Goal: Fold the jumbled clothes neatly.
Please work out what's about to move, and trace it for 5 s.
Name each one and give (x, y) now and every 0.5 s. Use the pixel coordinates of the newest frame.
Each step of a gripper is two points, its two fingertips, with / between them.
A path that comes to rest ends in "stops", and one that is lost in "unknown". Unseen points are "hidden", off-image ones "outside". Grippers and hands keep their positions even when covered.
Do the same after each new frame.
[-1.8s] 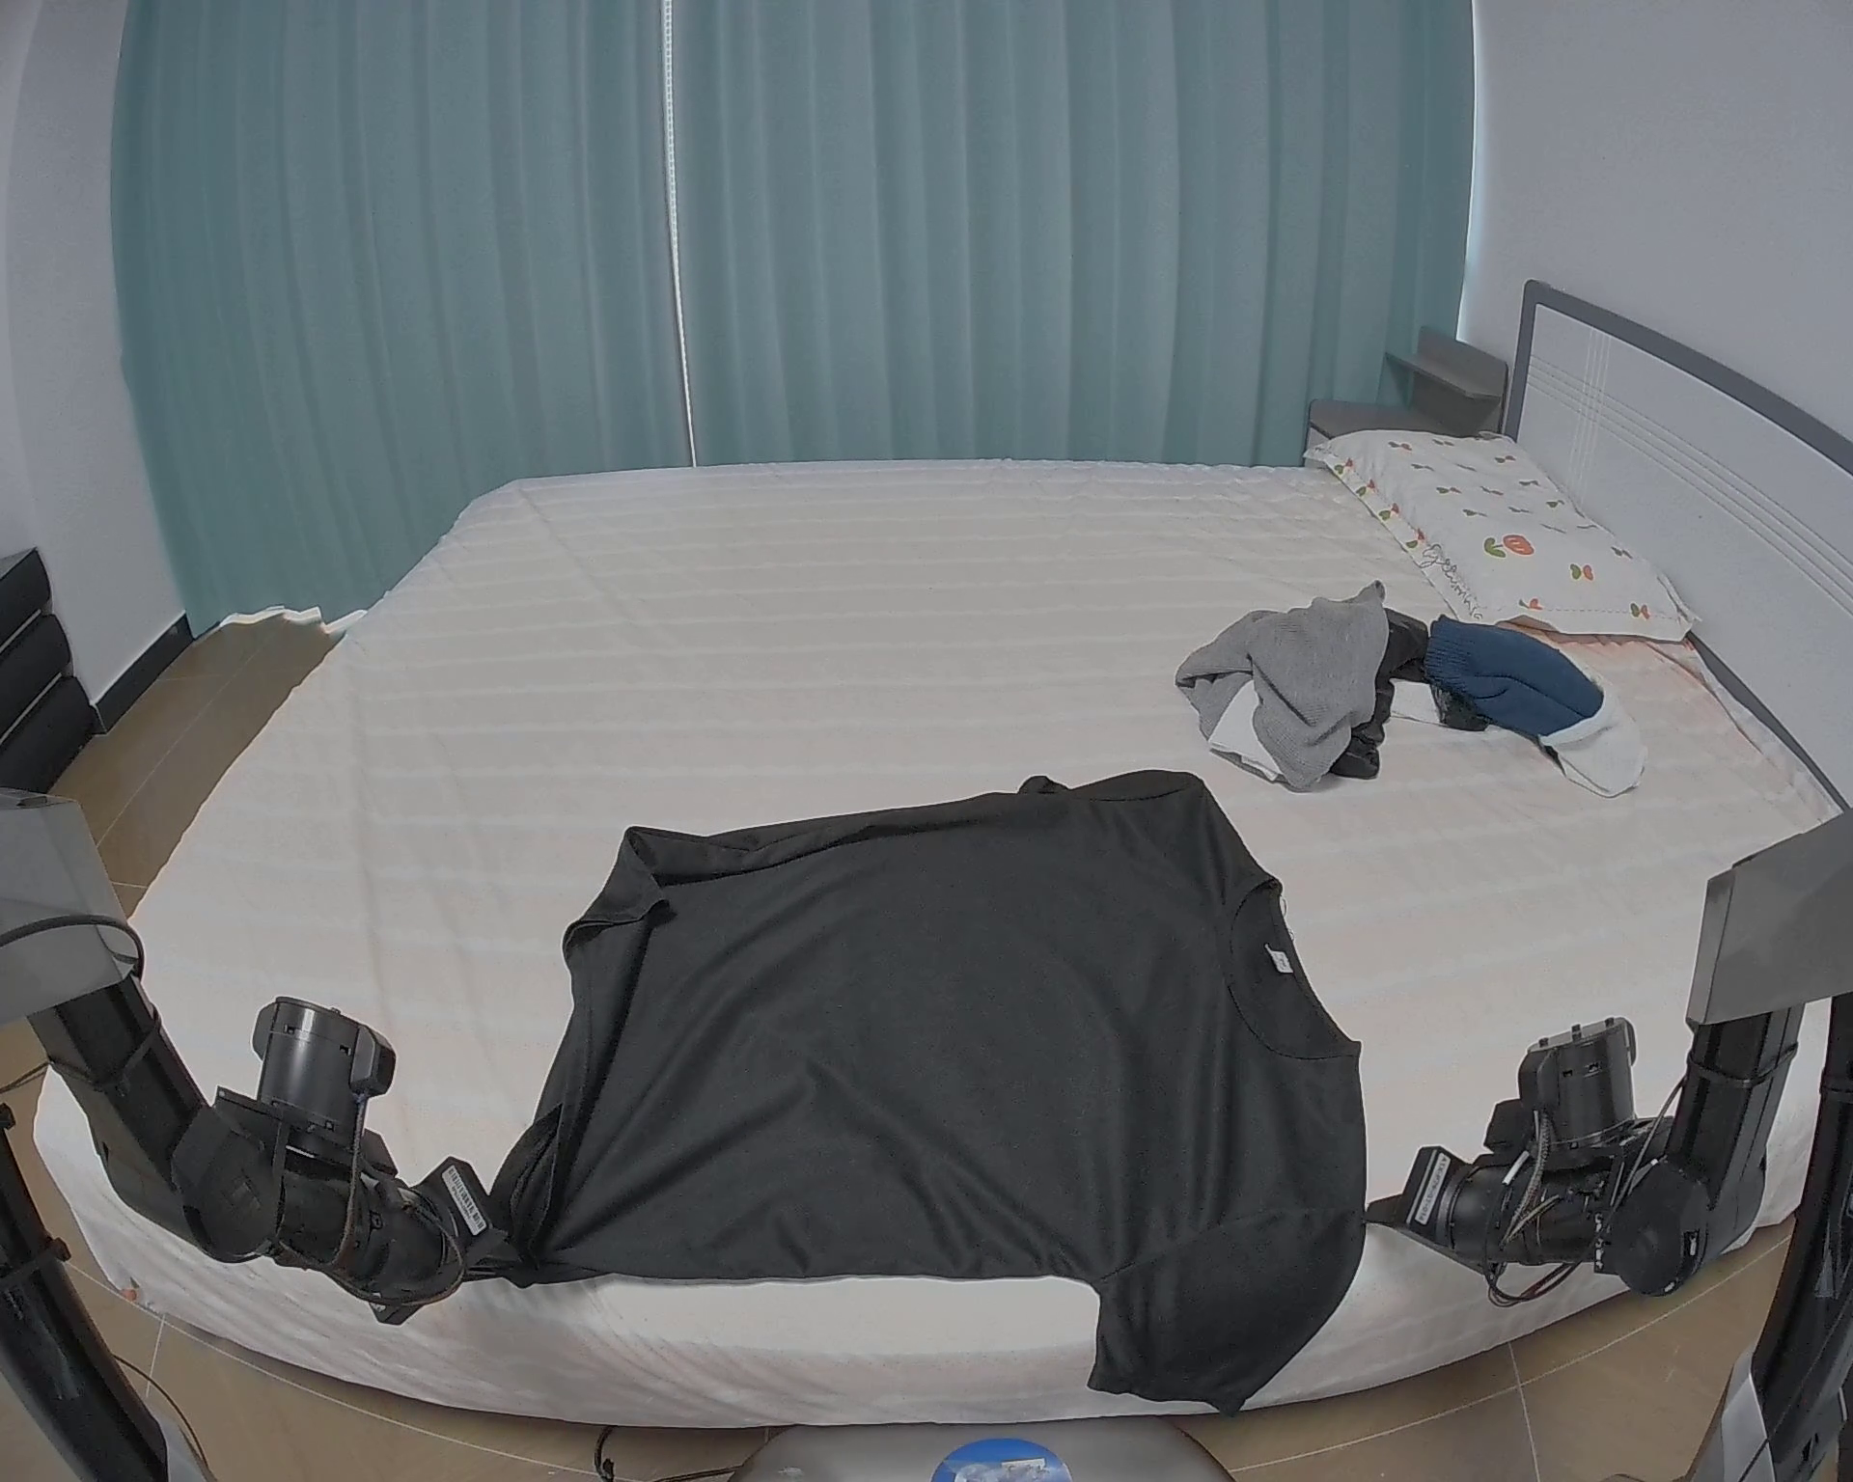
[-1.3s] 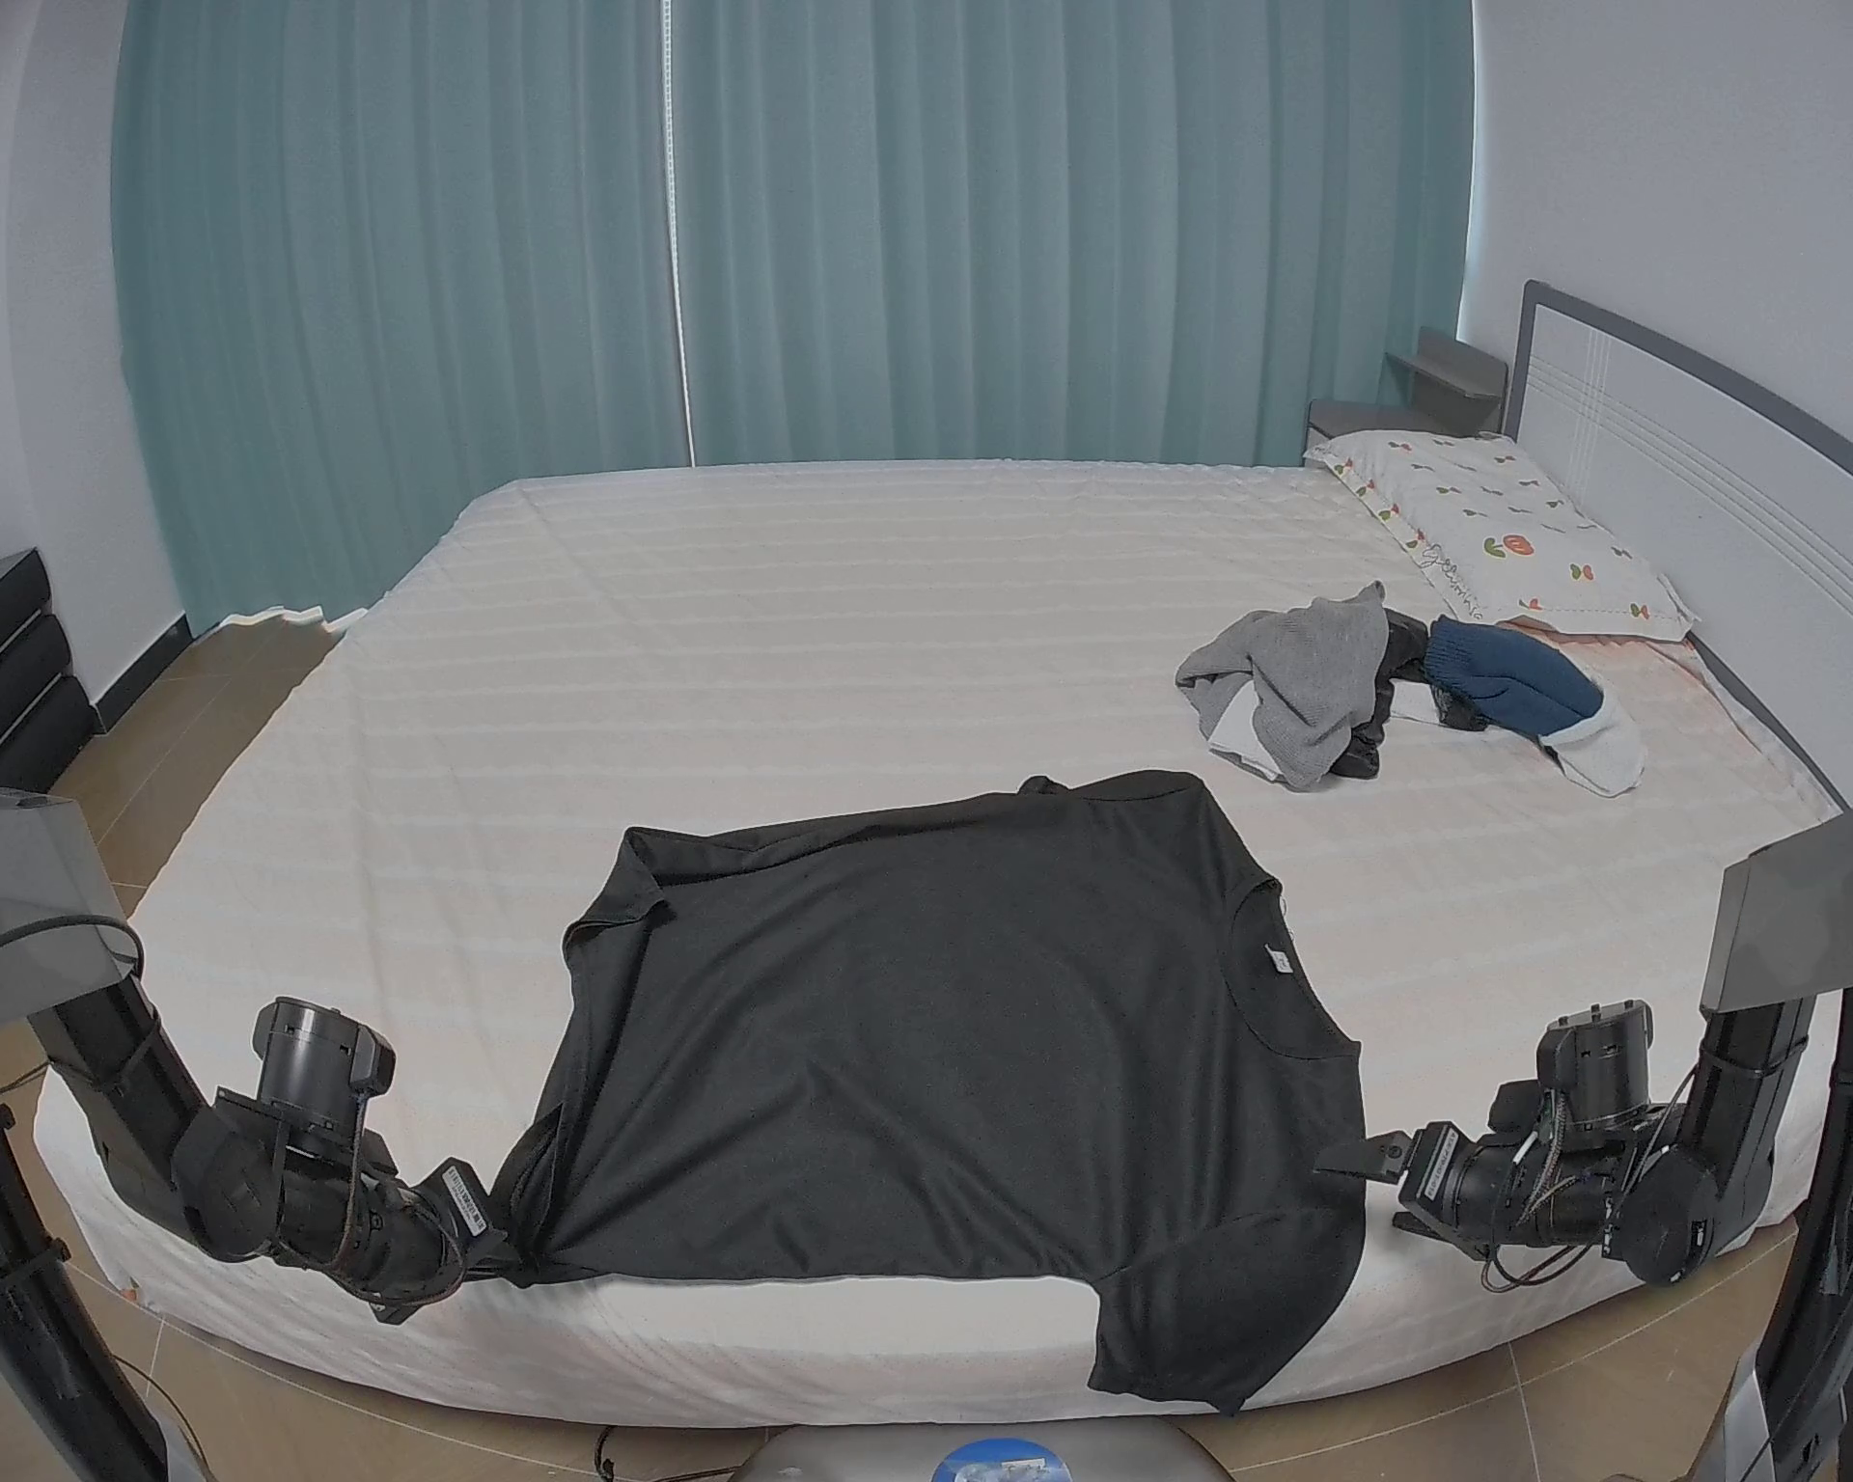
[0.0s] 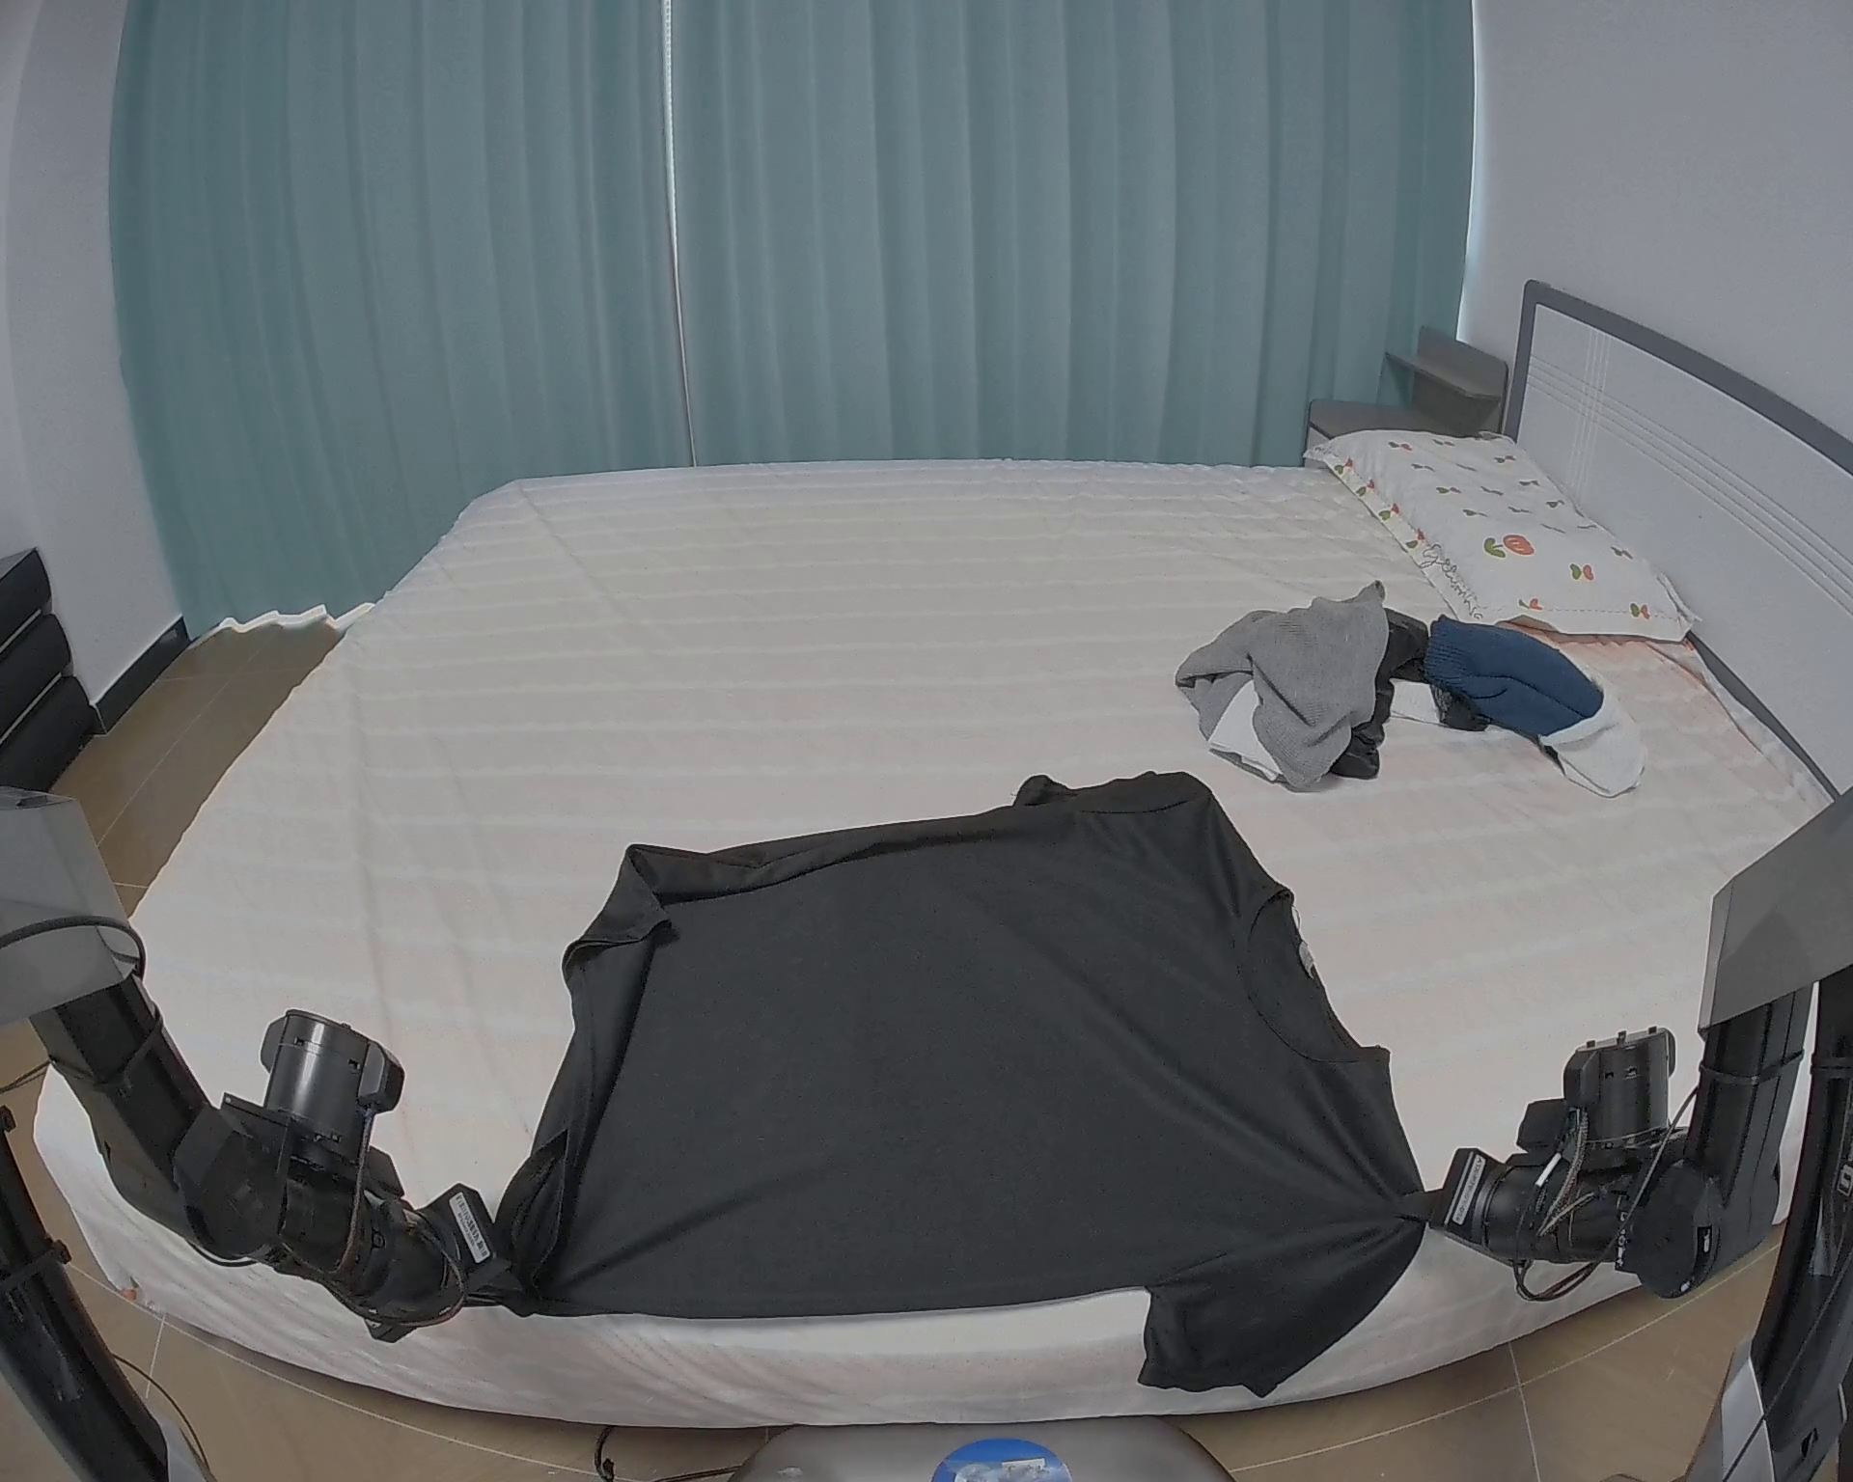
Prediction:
black T-shirt: (973, 1077) (970, 1081) (970, 1083) (981, 1116) (996, 1158) stops
robot's left gripper: (508, 1294)/(516, 1289) (461, 1310)/(561, 1241) (447, 1281)/(539, 1203) (458, 1241)/(544, 1151) (489, 1155)/(578, 1062) (542, 1018)/(639, 927) (581, 963)/(690, 905) (583, 981)/(697, 950) (512, 911)/(618, 878) (488, 878)/(588, 839) (546, 943)/(635, 875)
robot's right gripper: (1407, 1193)/(1415, 1197) (1372, 1150)/(1448, 1195) (1393, 1088)/(1463, 1141) (1393, 1077)/(1462, 1132) (1386, 1075)/(1454, 1132) (1372, 1084)/(1441, 1142) (1357, 1099)/(1428, 1154) stops

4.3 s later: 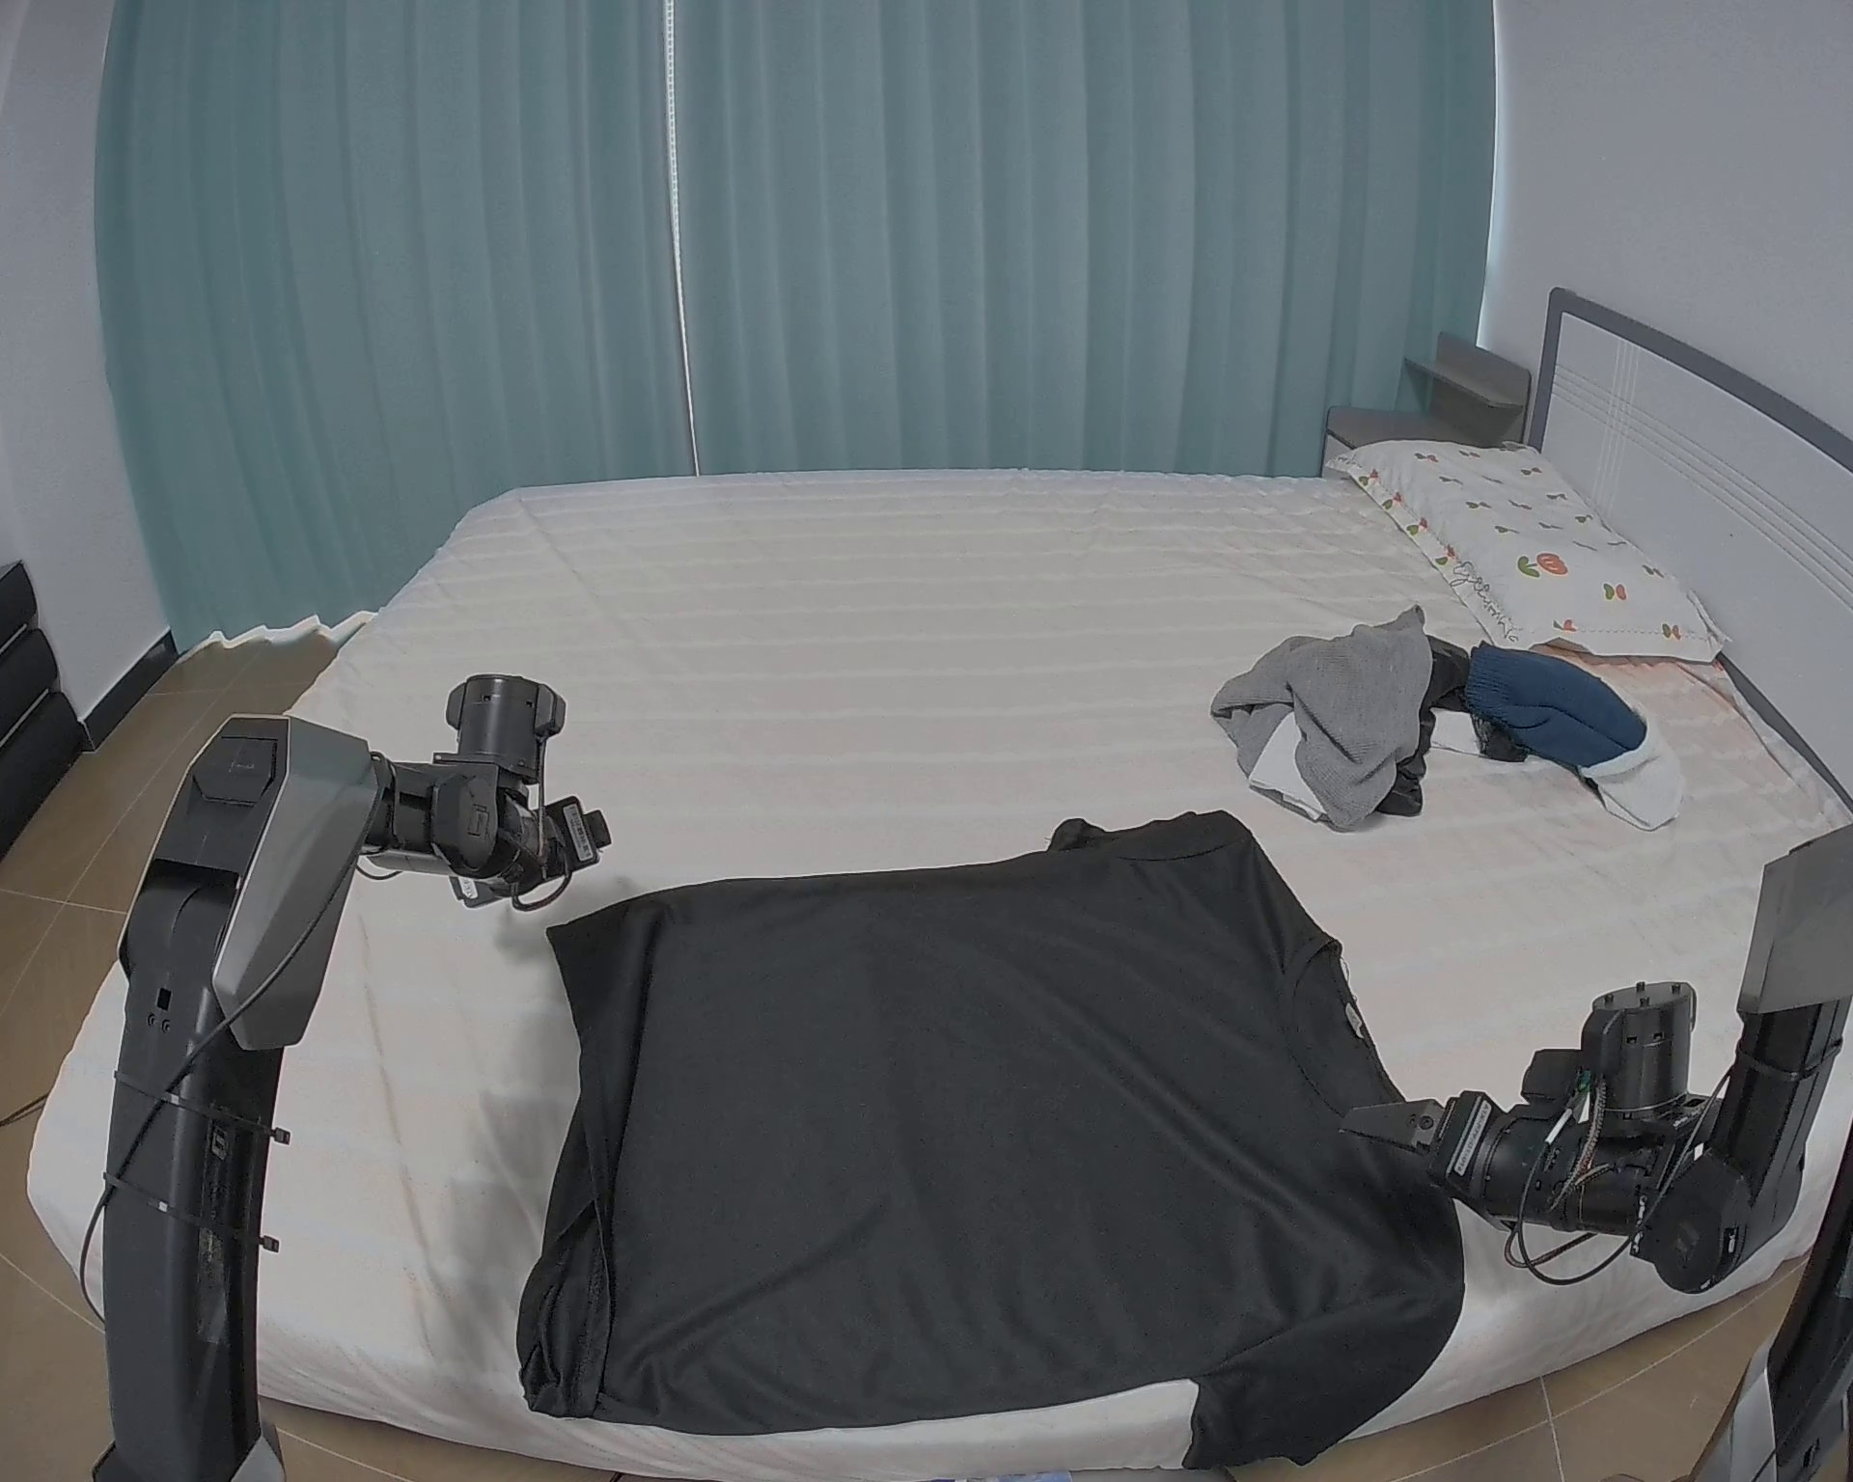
black T-shirt: (990, 1149) (990, 1149) (990, 1149) (986, 1145) (983, 1143) (979, 1143) (979, 1130) (982, 1065) stops
robot's left gripper: (492, 878)/(594, 842) (526, 927)/(619, 870) (549, 951)/(636, 884) (581, 884)/(585, 880) (571, 871)/(577, 865) (498, 923)/(577, 845) (488, 1037)/(571, 954) (511, 1178)/(614, 1104) (530, 1232)/(652, 1183) (435, 1250)/(562, 1226) (352, 1270)/(482, 1253)

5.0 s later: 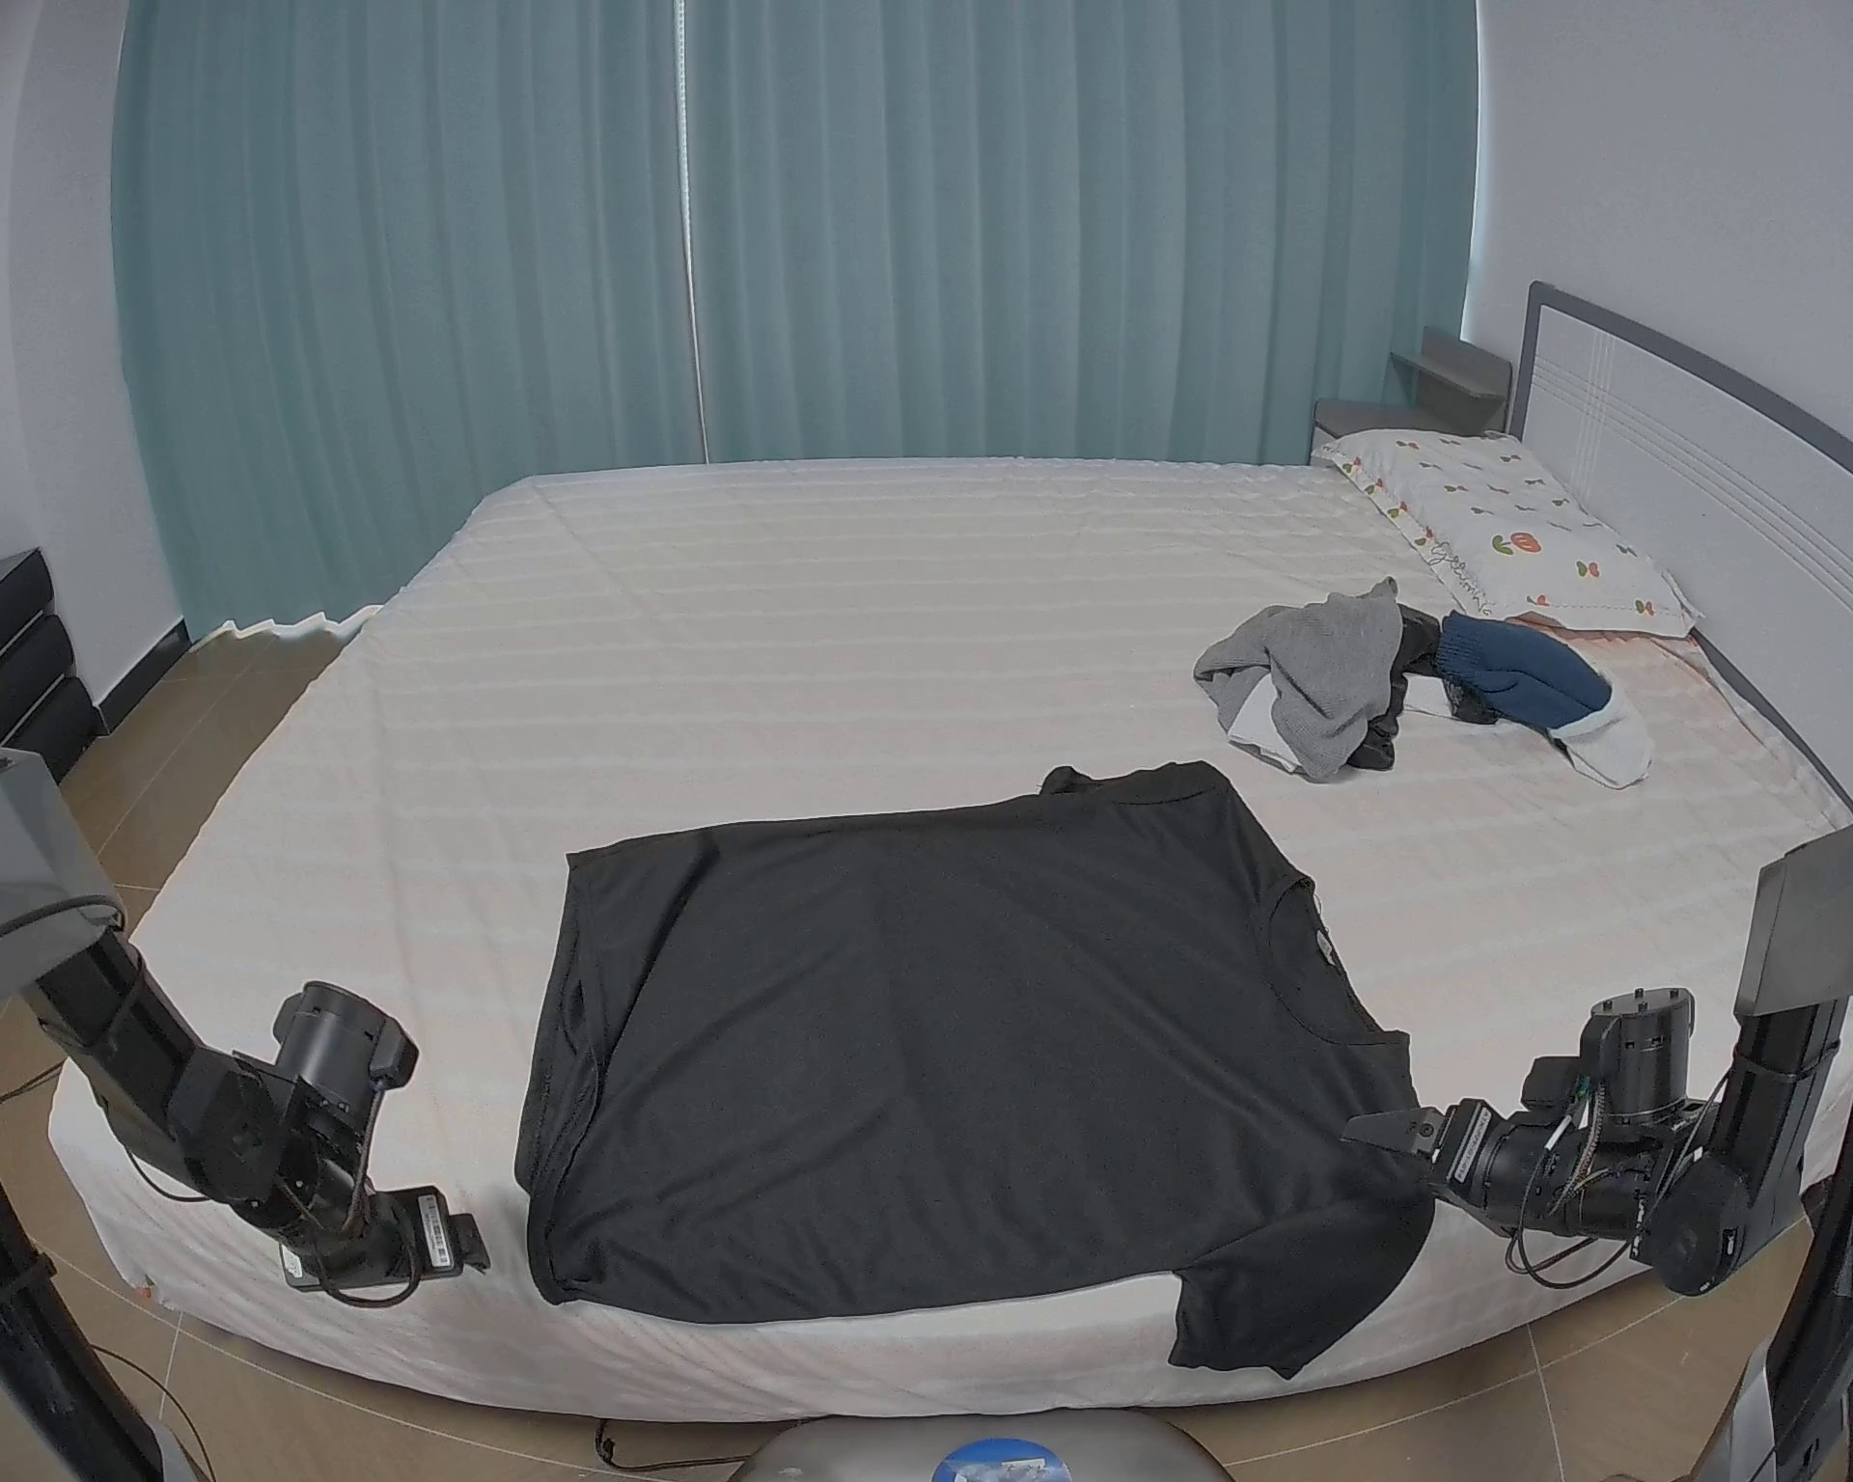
black T-shirt: (970, 1059) (970, 1059) (970, 1059) (970, 1059) (970, 1056) (970, 1054) (974, 1057) (978, 1060) (979, 1063) (997, 1064) (1008, 1080)
robot's left gripper: (352, 1270)/(482, 1253) (466, 1268)/(579, 1219) (501, 1282)/(618, 1238) (570, 1273)/(582, 1270) (522, 1266)/(530, 1264) (520, 1259)/(528, 1256) (532, 1284)/(540, 1282) (499, 1297)/(584, 1273) (457, 1245)/(572, 1191) (455, 1230)/(567, 1172) (460, 1225)/(571, 1166)
robot's right gripper: (1354, 1117)/(1426, 1171) (1353, 1116)/(1425, 1171) (1357, 1115)/(1428, 1170) (1363, 1134)/(1439, 1181) (1366, 1178)/(1448, 1212) (1414, 1191)/(1423, 1195) (1452, 1207)/(1457, 1208) (1460, 1210)/(1465, 1211) (1427, 1171)/(1518, 1190) (1474, 1085)/(1559, 1113) (1479, 1067)/(1562, 1099)

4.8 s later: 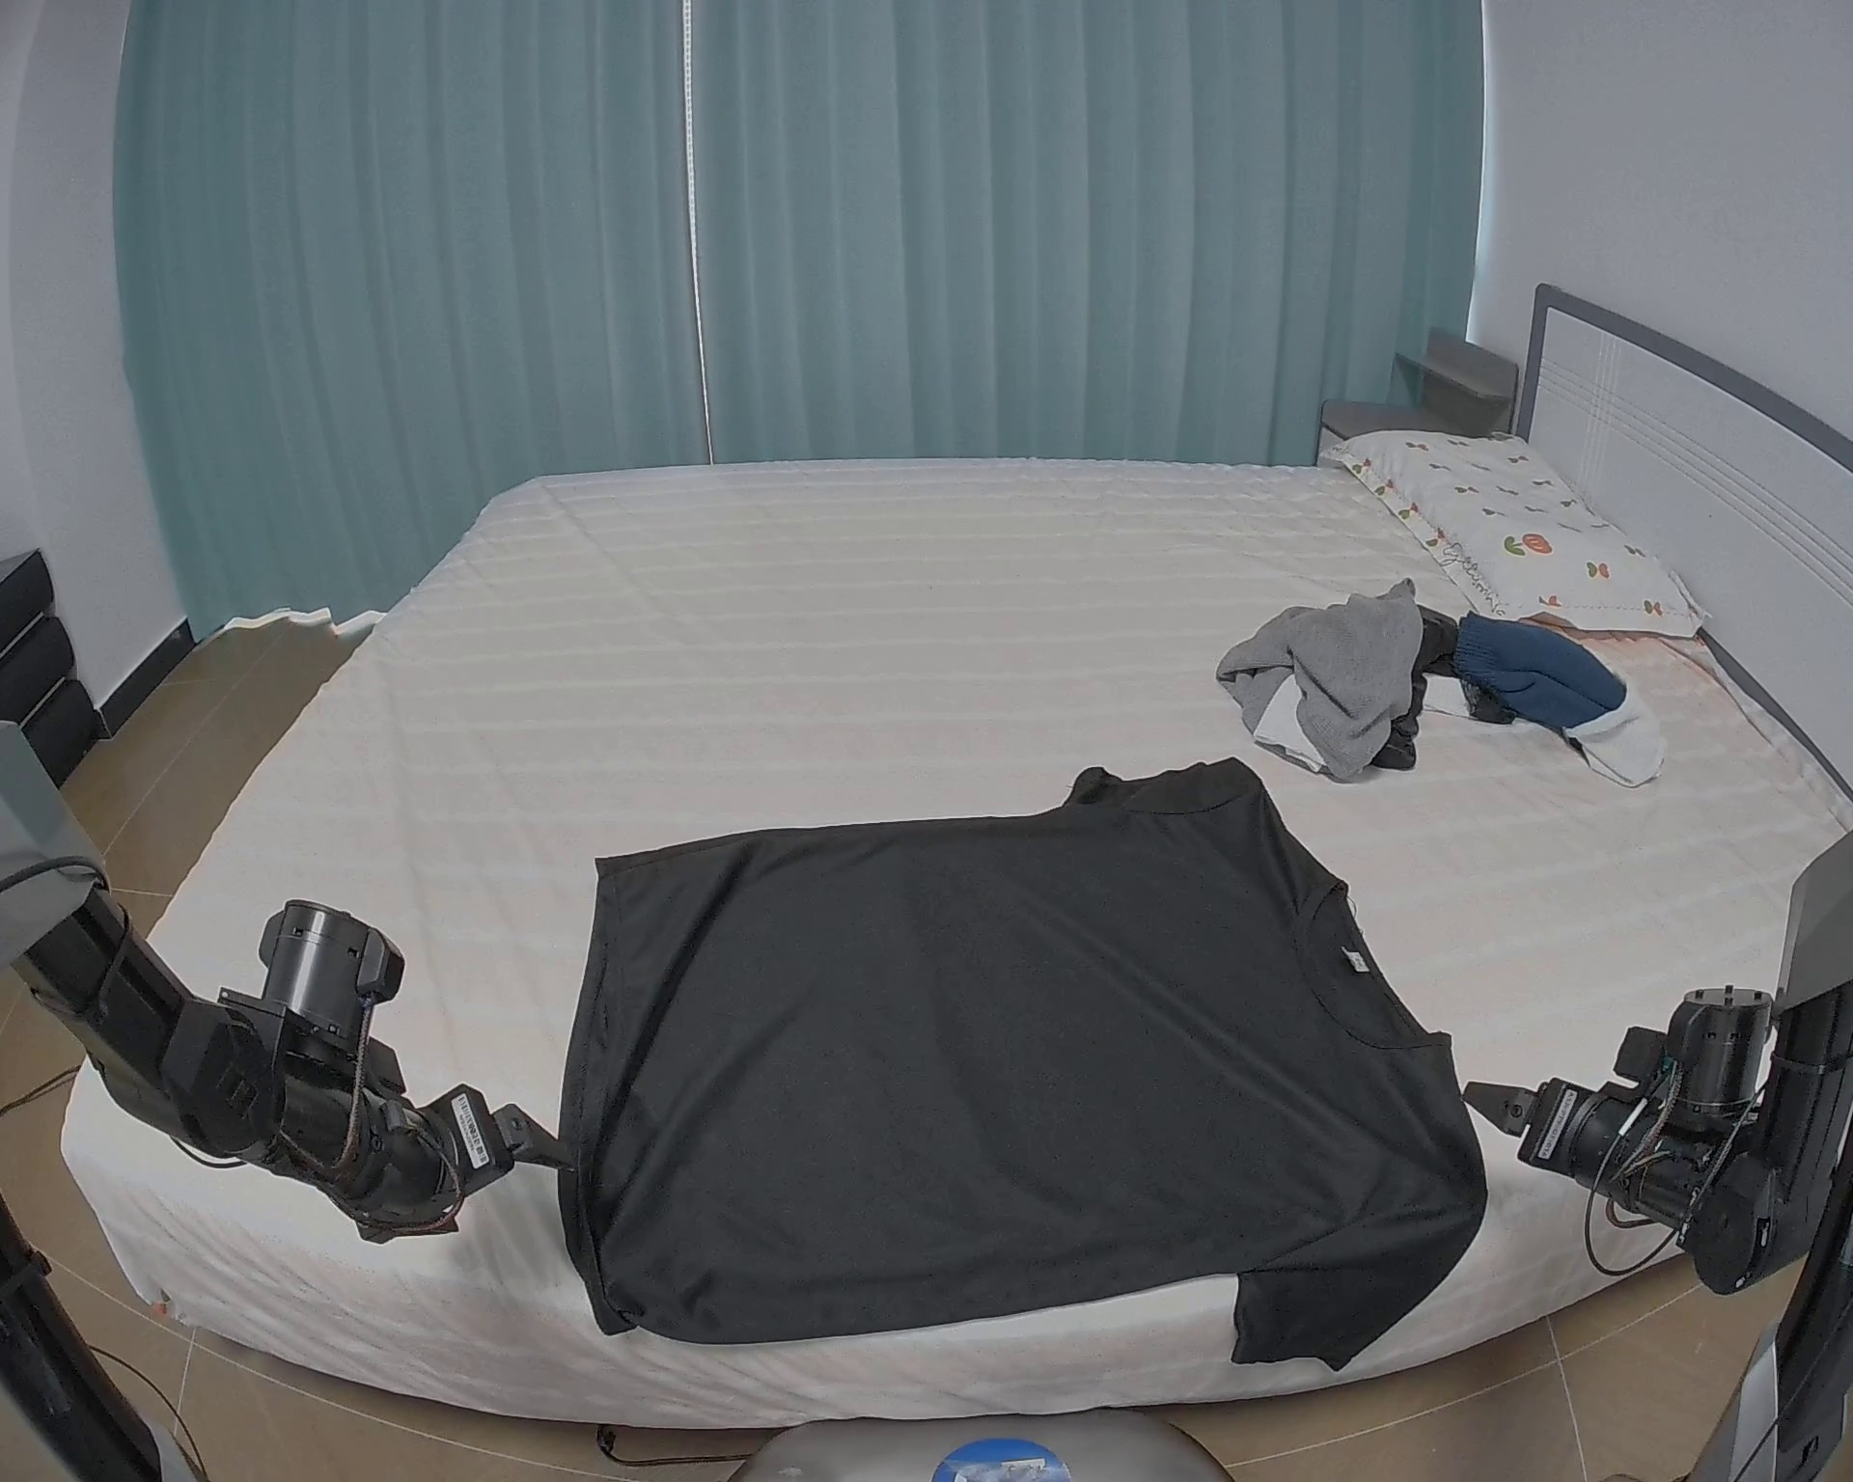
black T-shirt: (1007, 1065) (1010, 1103) (1012, 1140) (1013, 1155) (1013, 1155) (1013, 1144) (1006, 1138) (1005, 1138) (1003, 1113) (1002, 1087) (1002, 1077)
robot's left gripper: (458, 1226)/(569, 1166) (476, 1156)/(580, 1081) (542, 990)/(630, 905) (554, 938)/(628, 860) (591, 930)/(600, 921) (562, 874)/(566, 869) (549, 866)/(565, 845) (515, 901)/(565, 807) (496, 1014)/(547, 907) (507, 1192)/(589, 1106) (545, 1209)/(590, 1180)
robot's right gripper: (1477, 1076)/(1562, 1106) (1477, 1062)/(1559, 1096) (1469, 1049)/(1542, 1096) (1458, 1051)/(1523, 1105) (1457, 1051)/(1523, 1105) (1461, 1047)/(1526, 1101) (1458, 1048)/(1523, 1102) (1456, 1053)/(1521, 1107) (1449, 1058)/(1513, 1113) (1440, 1067)/(1505, 1122) (1433, 1070)/(1499, 1125)

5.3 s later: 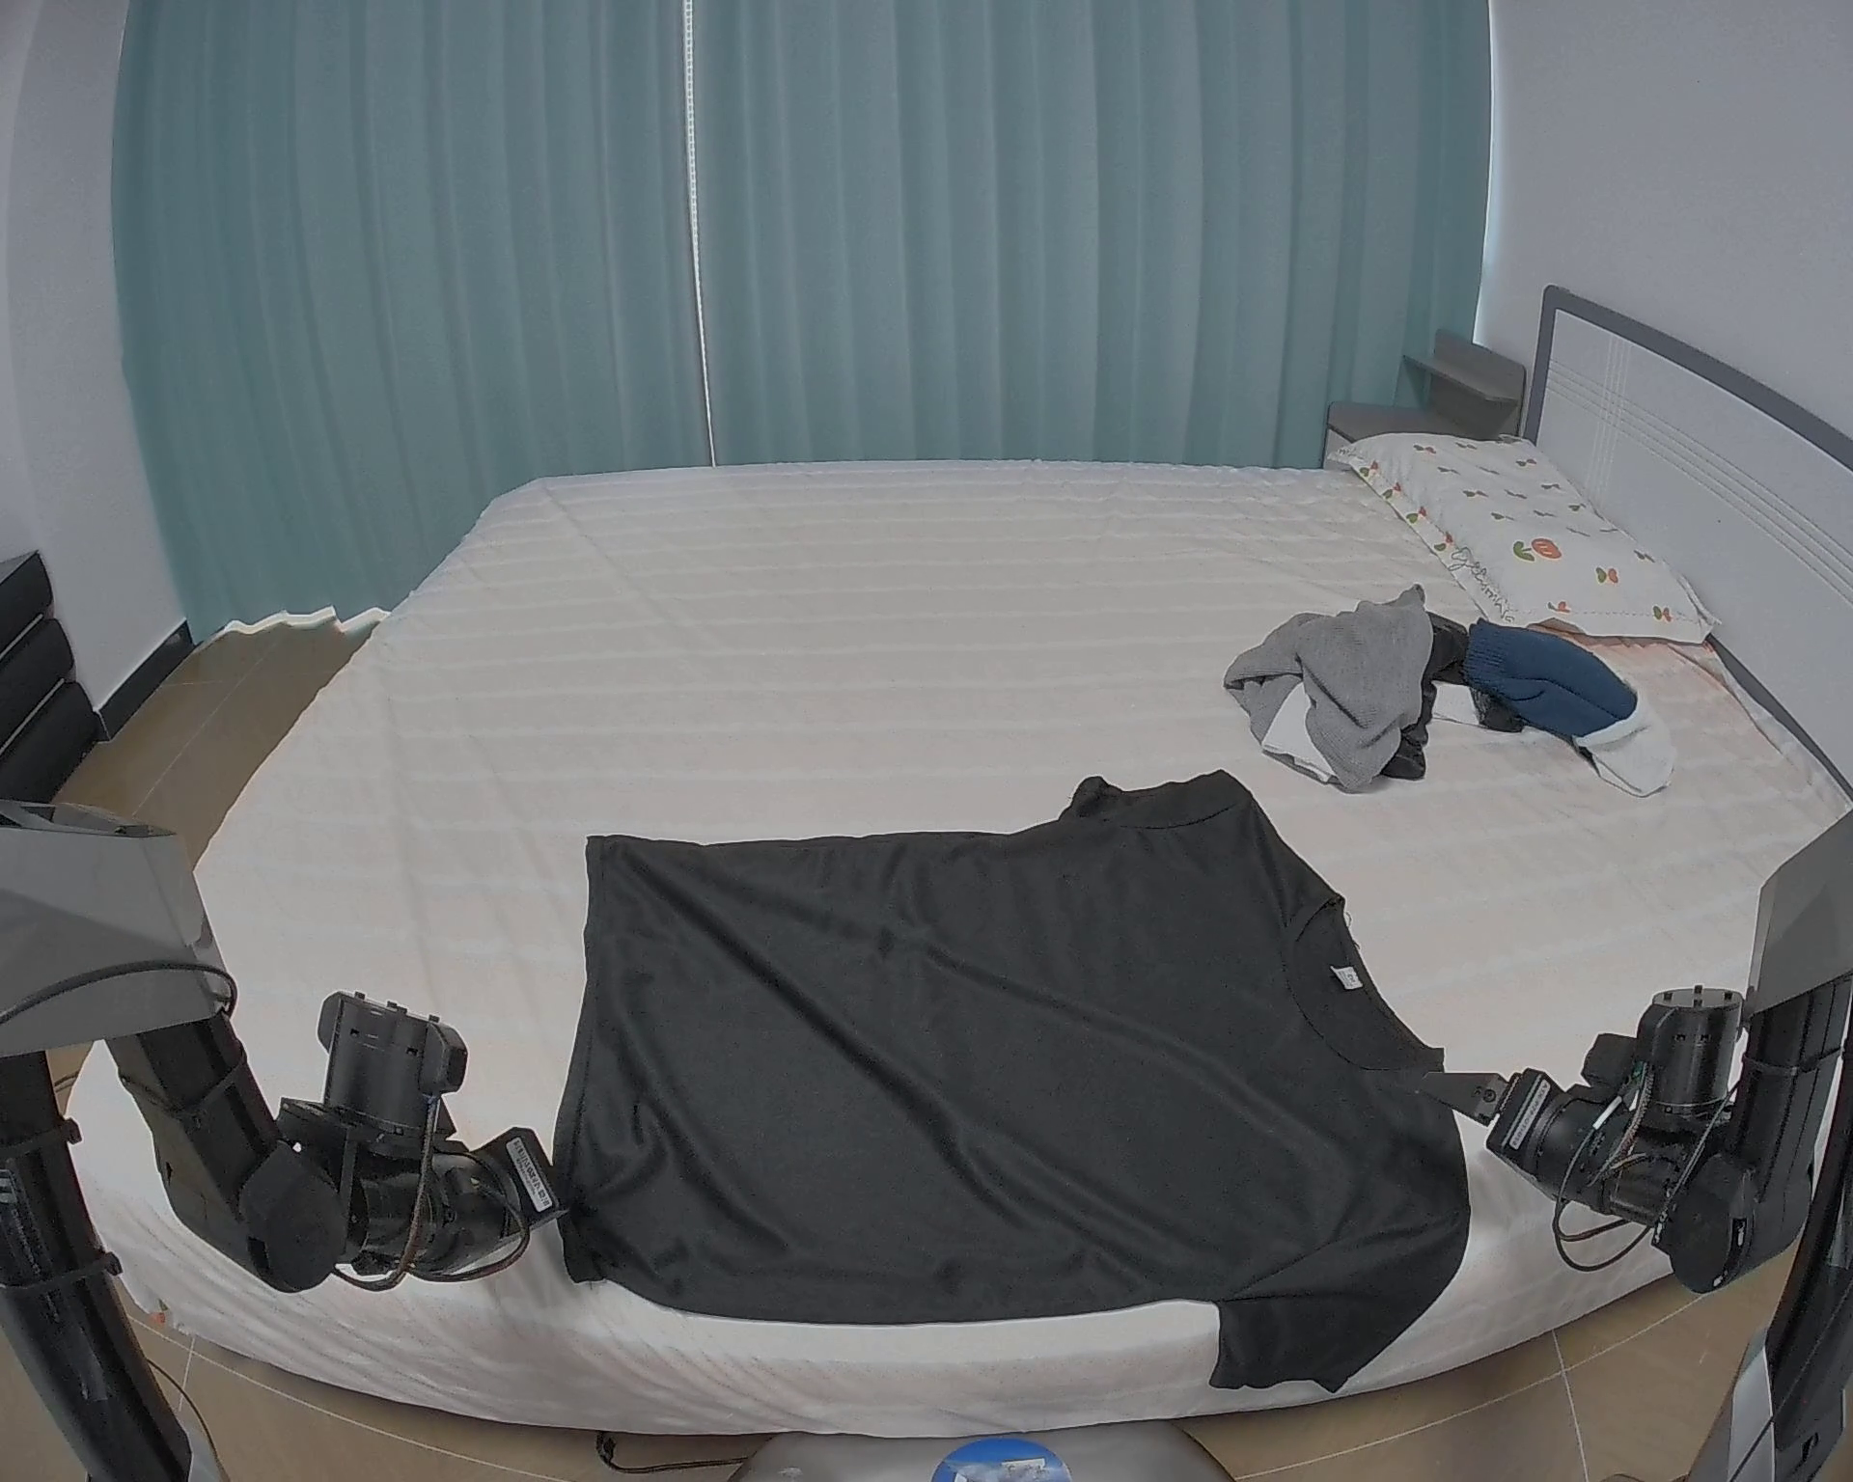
black T-shirt: (1002, 1077) (1000, 1077) (999, 1077) (999, 1077) (999, 1025) (990, 1017) (940, 1024) stops
robot's left gripper: (546, 1205)/(552, 1202) (507, 1217)/(514, 1215) (516, 1210)/(523, 1207) (546, 1212)/(552, 1209) (557, 1215)/(563, 1212) (570, 1210)/(576, 1206) (561, 1206)/(567, 1203) (504, 1252)/(608, 1188) (518, 1222)/(602, 1164) (520, 1219)/(527, 1216) (521, 1224)/(528, 1221)
robot's right gripper: (1430, 1072)/(1496, 1126) (1421, 1076)/(1487, 1131) (1404, 1106)/(1465, 1164) (1403, 1118)/(1462, 1174) (1406, 1116)/(1467, 1171) (1390, 1128)/(1454, 1179) (1371, 1149)/(1442, 1197) (1356, 1162)/(1428, 1208) (1353, 1163)/(1424, 1210) (1335, 1158)/(1406, 1205) (1360, 1161)/(1365, 1165)

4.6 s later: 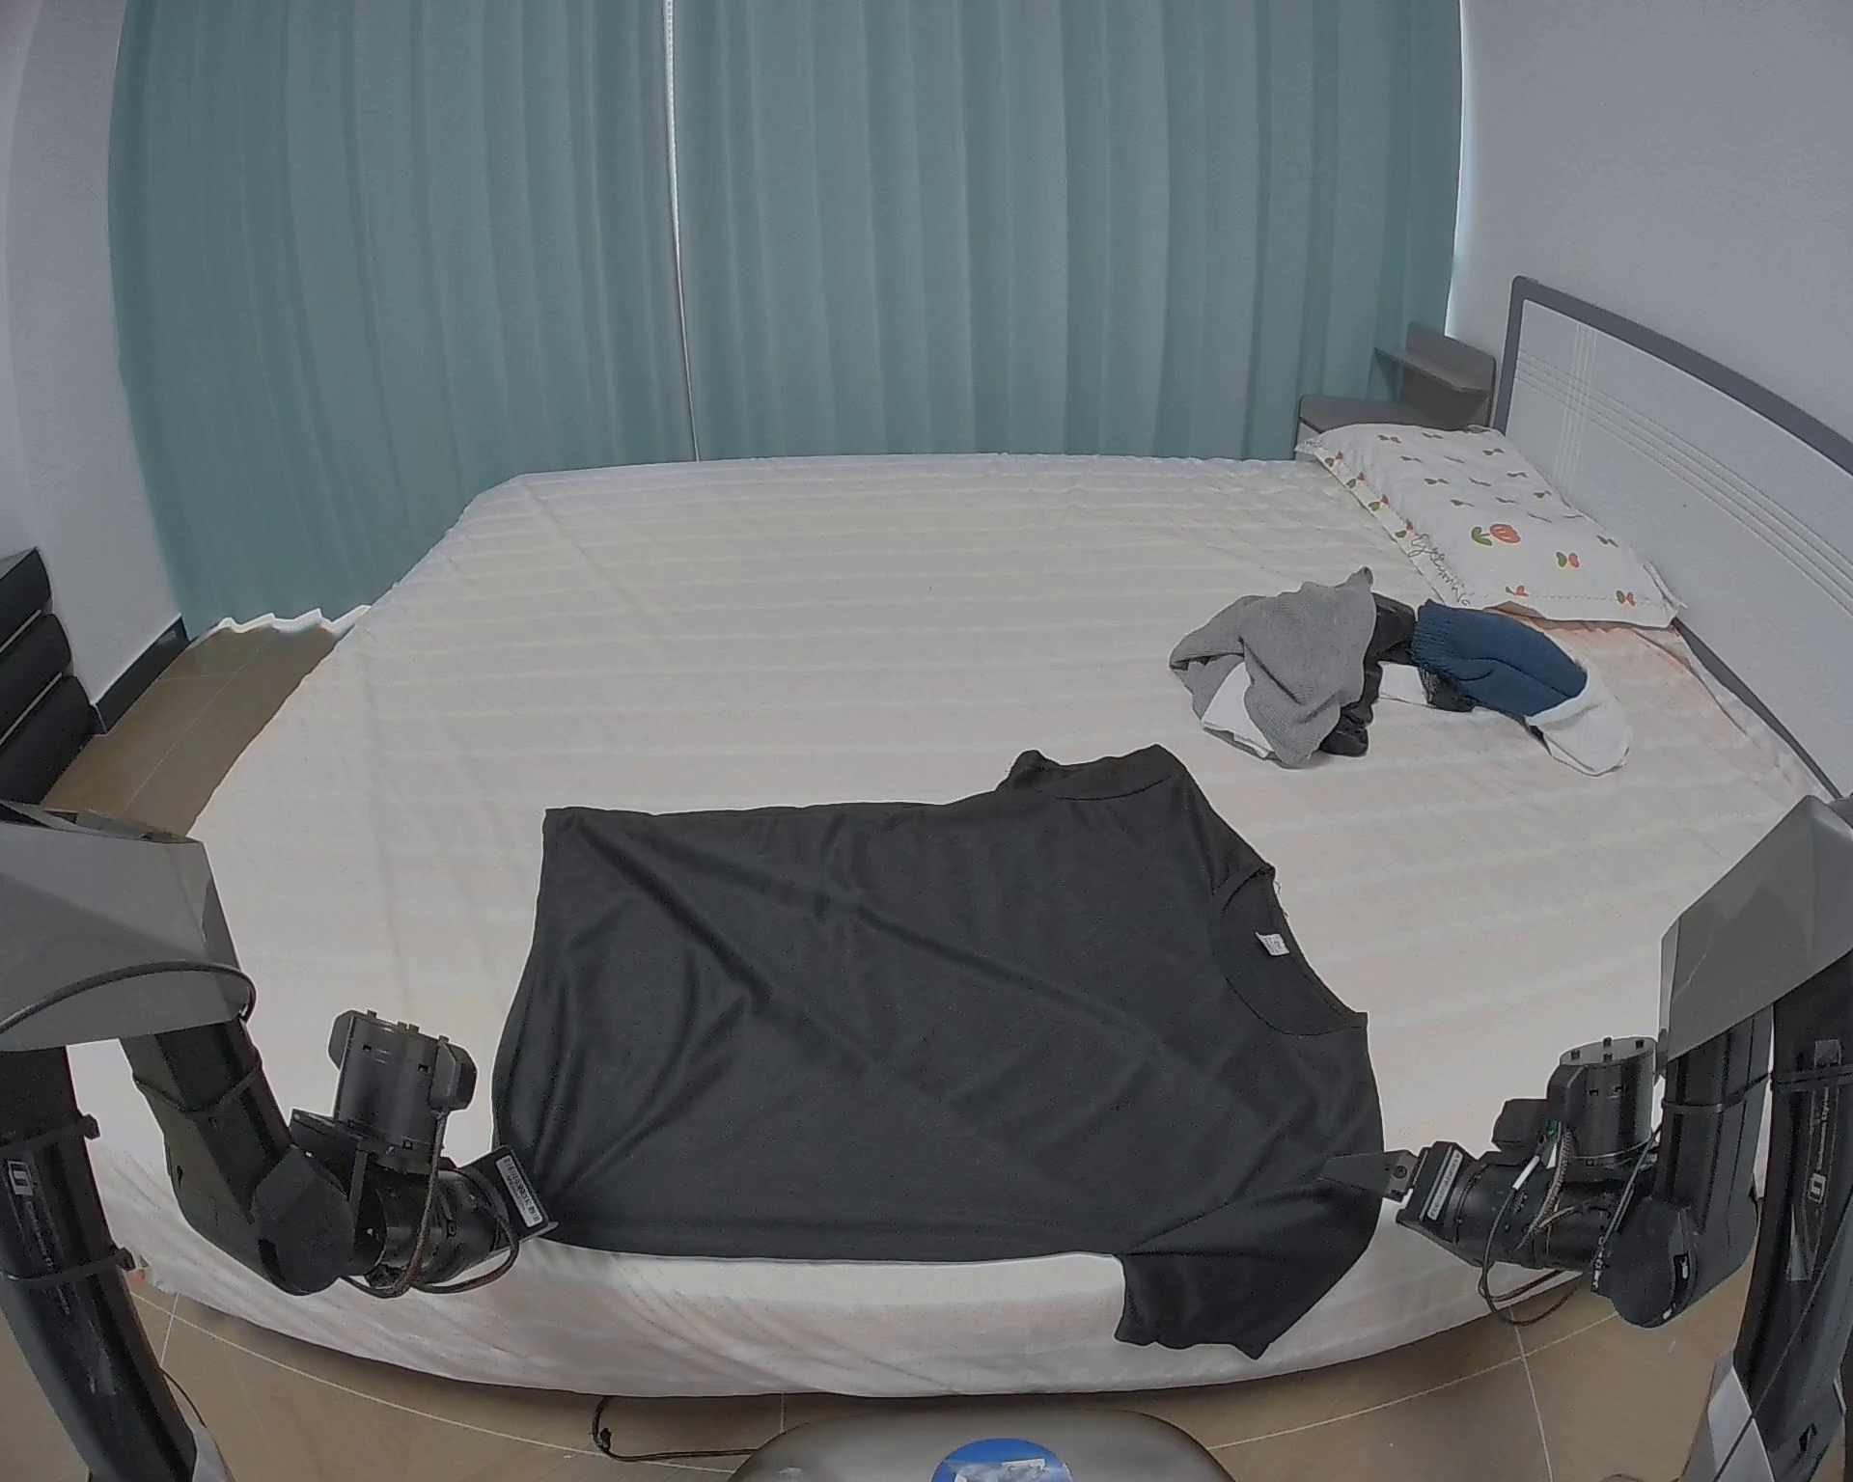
robot's left gripper: (520, 1219)/(527, 1216) (520, 1226)/(527, 1223) (493, 1228)/(500, 1225) (479, 1253)/(539, 1231) (483, 1242)/(570, 1196) (492, 1226)/(498, 1223) (448, 1228)/(470, 1221) (432, 1246)/(535, 1201) (515, 1241)/(624, 1200) (533, 1249)/(539, 1248) (467, 1292)/(474, 1291)
robot's right gripper: (1330, 1153)/(1401, 1200) (1366, 1163)/(1369, 1165) (1412, 1146)/(1415, 1149) (1416, 1144)/(1419, 1147) (1414, 1145)/(1417, 1148) (1416, 1144)/(1419, 1147) (1422, 1139)/(1426, 1142) (1421, 1141)/(1425, 1144) (1419, 1140)/(1422, 1143) (1418, 1139)/(1422, 1142) (1427, 1153)/(1431, 1156)

